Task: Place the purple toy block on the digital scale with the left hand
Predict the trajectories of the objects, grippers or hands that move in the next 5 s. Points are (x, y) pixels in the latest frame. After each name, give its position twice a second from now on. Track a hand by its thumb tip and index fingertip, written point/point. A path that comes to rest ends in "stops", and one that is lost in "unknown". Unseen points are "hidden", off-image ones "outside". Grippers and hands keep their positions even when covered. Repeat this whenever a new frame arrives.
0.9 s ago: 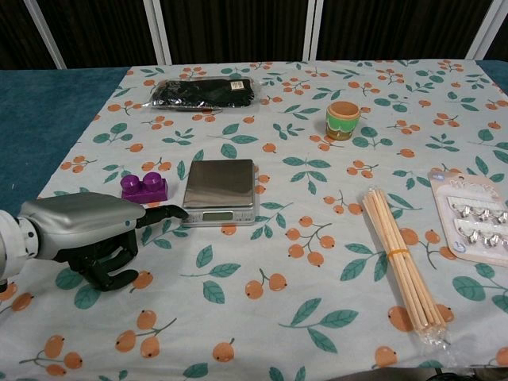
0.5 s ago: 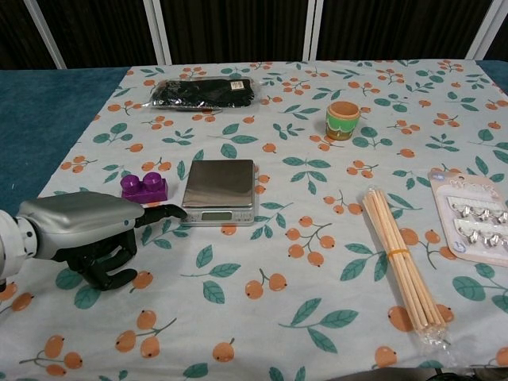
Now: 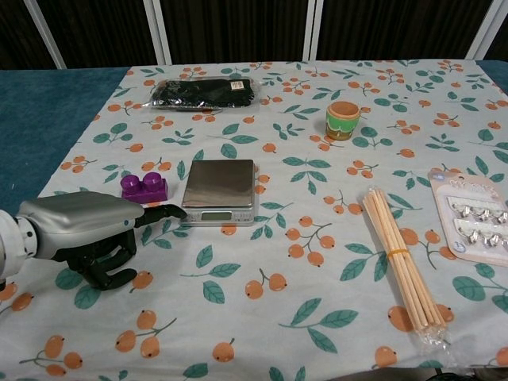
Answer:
purple toy block: (144, 190) (144, 190) (144, 190) (144, 190) (144, 190) (144, 190) (144, 190) (144, 190) (144, 190) (147, 189) (160, 175)
left robot hand: (135, 273)/(185, 216) (135, 274)/(186, 216) (136, 274)/(186, 217) (135, 274)/(185, 217) (157, 245)/(202, 159) (138, 192)/(166, 111) (127, 197)/(154, 132) (133, 202)/(156, 151) (137, 205)/(157, 164) (142, 206)/(159, 170) (156, 192)/(170, 156)

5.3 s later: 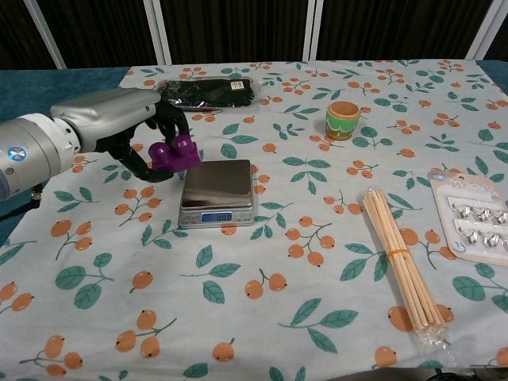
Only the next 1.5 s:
purple toy block: (175, 156) (204, 165) (207, 180) (207, 180)
left robot hand: (171, 174)/(185, 137) (200, 183)/(214, 147) (207, 195)/(237, 131) (167, 148)/(196, 64)

